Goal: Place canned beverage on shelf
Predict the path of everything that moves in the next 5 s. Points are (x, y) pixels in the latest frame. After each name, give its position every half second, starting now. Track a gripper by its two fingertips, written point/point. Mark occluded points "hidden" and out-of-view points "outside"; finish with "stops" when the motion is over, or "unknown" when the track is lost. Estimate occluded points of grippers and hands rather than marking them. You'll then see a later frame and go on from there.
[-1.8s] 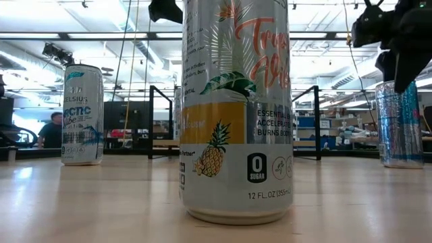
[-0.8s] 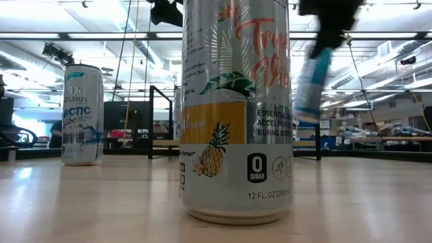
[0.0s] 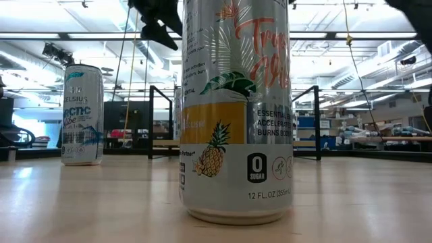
robot's right gripper: (238, 80)/(248, 81) (242, 90)/(253, 91) (244, 93)/(257, 94) (242, 97)/(257, 99) (241, 101)/(256, 102) (238, 100)/(253, 102) (235, 100)/(253, 102) (233, 88)/(248, 93) (236, 87)/(243, 93) (238, 91)/(245, 94) (238, 93)/(245, 97)

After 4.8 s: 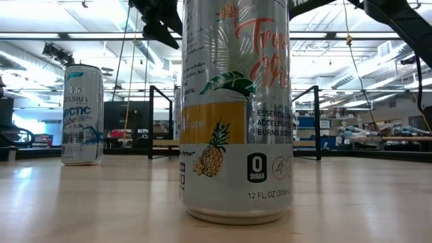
robot's right gripper: (238, 93)/(245, 97) (238, 94)/(245, 98) (239, 95)/(247, 97) (236, 93)/(244, 95) (229, 84)/(236, 86) (238, 94)/(245, 96) (243, 96)/(250, 98) (247, 96)/(254, 97) (235, 87)/(241, 89) (225, 86)/(231, 89) (223, 89)/(230, 91)

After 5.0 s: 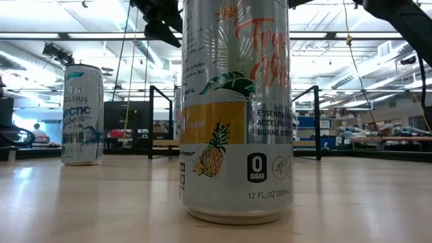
robot's left gripper: (180, 46)/(188, 36) (180, 46)/(188, 35) (180, 46)/(188, 35) (178, 48)/(184, 38) (170, 50)/(174, 39) (135, 53)/(141, 36) (105, 50)/(111, 35) (82, 66)/(88, 59) (89, 71)/(96, 60) (82, 88)/(90, 76) (85, 89)/(91, 79)
robot's right gripper: (223, 89)/(230, 91) (227, 90)/(233, 93) (230, 92)/(237, 94) (226, 69)/(232, 75) (242, 44)/(246, 50) (261, 11)/(264, 18) outside/(270, 7) (270, 10)/(271, 18) (267, 11)/(268, 18) stops

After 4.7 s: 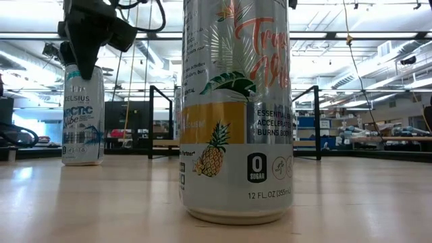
white Celsius Arctic Vibe can: (83, 115) (84, 115) (152, 75) (189, 65) hidden hidden hidden hidden hidden hidden hidden
robot's left gripper: (82, 90)/(89, 79) (84, 88)/(91, 79) (139, 61)/(149, 45) (172, 47)/(183, 35) (192, 64)/(203, 54) (196, 90)/(208, 82) (198, 90)/(210, 82) (198, 89)/(211, 81) (200, 84)/(212, 74) (199, 55)/(210, 42) (189, 51)/(199, 38)
robot's right gripper: (267, 11)/(268, 18) (264, 10)/(266, 17) (262, 9)/(264, 16) (262, 10)/(263, 17) (262, 14)/(264, 20) (262, 14)/(264, 20) (262, 14)/(264, 20) (262, 14)/(264, 20) (261, 14)/(264, 20) (256, 10)/(259, 17) (255, 9)/(259, 17)

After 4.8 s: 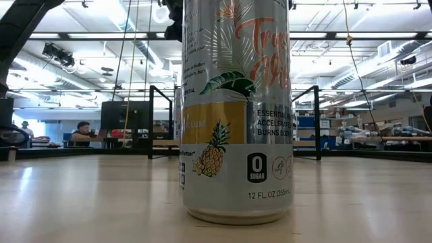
robot's left gripper: (193, 50)/(203, 37) (186, 49)/(195, 35) (174, 23)/(180, 6) (167, 12)/outside stops
robot's right gripper: (255, 9)/(259, 17) (245, 9)/(250, 19) (208, 36)/(213, 43) (205, 69)/(211, 72) (205, 80)/(211, 82) (203, 79)/(210, 83) (205, 85)/(212, 88) (217, 88)/(222, 91) stops

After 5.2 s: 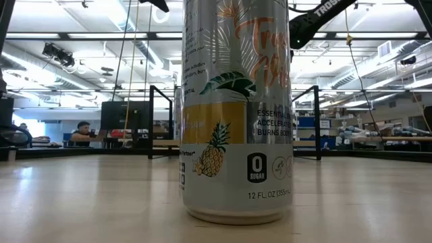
robot's right gripper: (220, 89)/(225, 91) (218, 87)/(224, 90) (215, 77)/(225, 82) (216, 82)/(227, 86) (214, 90)/(225, 93) (215, 90)/(223, 93) (219, 90)/(223, 92) (219, 88)/(221, 90) (218, 88)/(220, 90) (216, 93)/(218, 95) (217, 94)/(220, 98)

